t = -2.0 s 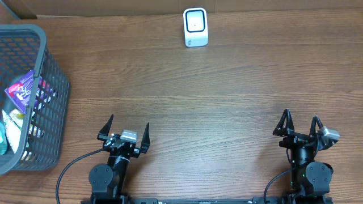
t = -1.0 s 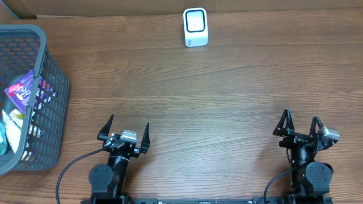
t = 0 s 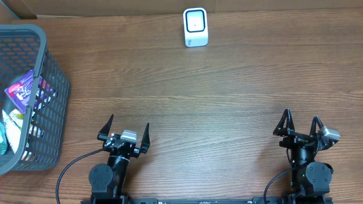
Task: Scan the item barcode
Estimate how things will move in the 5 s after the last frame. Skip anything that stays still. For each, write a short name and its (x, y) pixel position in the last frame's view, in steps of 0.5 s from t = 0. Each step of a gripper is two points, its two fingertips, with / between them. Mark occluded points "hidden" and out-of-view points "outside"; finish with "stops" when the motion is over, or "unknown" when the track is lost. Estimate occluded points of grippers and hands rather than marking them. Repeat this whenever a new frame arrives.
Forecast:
robot's left gripper: (116, 115)/(146, 124) (116, 115)/(146, 123) (111, 116)/(142, 121) (102, 107)/(135, 111) (100, 80)/(135, 84) (114, 73)/(144, 72) (16, 62)/(48, 39) outside outside/(7, 89) (9, 114)/(21, 95) (20, 111)/(33, 92)

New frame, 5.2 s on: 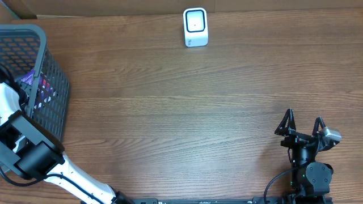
purple packet: (31, 90) (23, 82) (56, 69) (124, 60) (175, 92) (176, 101) stops
robot's left gripper: (26, 106)/(33, 96) (28, 98)/(28, 98) outside (112, 63)/(112, 63) (161, 89)/(166, 87) (131, 53)/(147, 48) (10, 91)/(27, 72) outside/(1, 101) (8, 130)/(25, 104) (23, 131)/(35, 111) (32, 126)/(33, 124)

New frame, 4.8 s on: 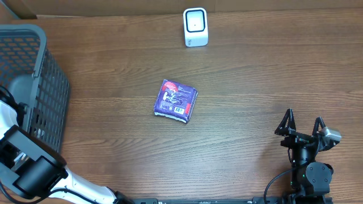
purple packet: (176, 101) (176, 101) (176, 101) (176, 101) (176, 101) (179, 102) (183, 103) stops
green pouch: (25, 122) (22, 117) (19, 78) (59, 62) (117, 82) (153, 97) (154, 100) stops
robot's left gripper: (28, 133)/(38, 118) (33, 124)/(33, 124) (4, 80)/(4, 80) (98, 64)/(98, 64) (139, 90)/(139, 90) (152, 105)/(160, 105) (135, 65)/(150, 63) outside/(12, 79) outside (11, 144)/(23, 120) (32, 147)/(40, 132)

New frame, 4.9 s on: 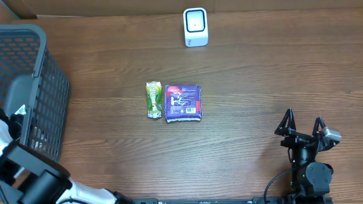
white tube with gold cap: (28, 129) (27, 130) (3, 91) (81, 35) (132, 87) (134, 93) (136, 99) stops
robot's left gripper: (27, 146)/(36, 128) (36, 138)/(36, 138) outside (88, 52)/(89, 52) (131, 95)/(131, 95) (134, 112)/(147, 110) (104, 51)/(125, 46) outside outside (12, 150)/(26, 128) (18, 157)/(31, 136)

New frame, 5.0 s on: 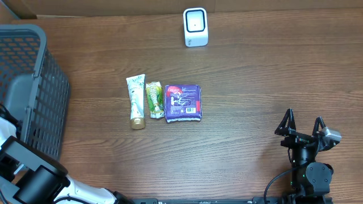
purple packet: (183, 103) (183, 103) (183, 103) (183, 103) (183, 103) (183, 103) (183, 103) (202, 108) (213, 111) stops
green pouch: (155, 100) (155, 100) (155, 100) (155, 100) (155, 100) (155, 100) (155, 100) (177, 102) (189, 103) stops
white tube with gold cap: (137, 101) (137, 101) (137, 101) (137, 101) (137, 101) (137, 101) (137, 101) (163, 99) (175, 100) stops
teal packet: hidden hidden hidden (2, 71) (78, 68) (116, 79) (120, 99) (146, 101) (160, 99) (159, 99) (157, 99)
robot's left gripper: (18, 157)/(31, 136) (14, 159)/(26, 141) (24, 150)/(24, 149) outside (107, 49)/(107, 49) (117, 92)/(117, 92) (122, 108)/(122, 108) (150, 102)/(150, 102) (159, 103)/(163, 104) (147, 77)/(173, 78) (145, 56)/(176, 56)
robot's right gripper: (290, 110)/(318, 118) (290, 110)/(318, 118) (290, 110)/(318, 118) (290, 110)/(318, 118) (290, 110)/(318, 118) (290, 110)/(318, 118) (290, 110)/(318, 118) (290, 110)/(318, 118) (290, 110)/(318, 118) (289, 110)/(318, 118) (280, 110)/(309, 112)

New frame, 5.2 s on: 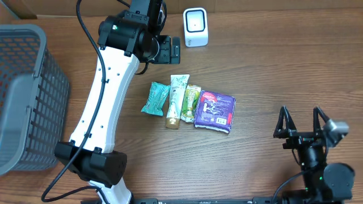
purple packet: (215, 111) (215, 111) (215, 111) (215, 111) (215, 112) (223, 102) (236, 84) (238, 82) (237, 87) (240, 89) (245, 91)
robot's left gripper: (146, 54)/(177, 55) (140, 59)/(171, 59) (89, 75)/(122, 67) (73, 75)/(108, 70) stops
robot's right gripper: (283, 106)/(315, 107) (268, 81)/(299, 80) (233, 86)/(253, 87) (214, 107)/(230, 109) (196, 116)/(207, 117) (208, 124)/(224, 127) (250, 92)/(272, 96) (222, 63)/(239, 66) (218, 78)/(234, 85) (231, 101)/(254, 99) (261, 68)/(287, 76)

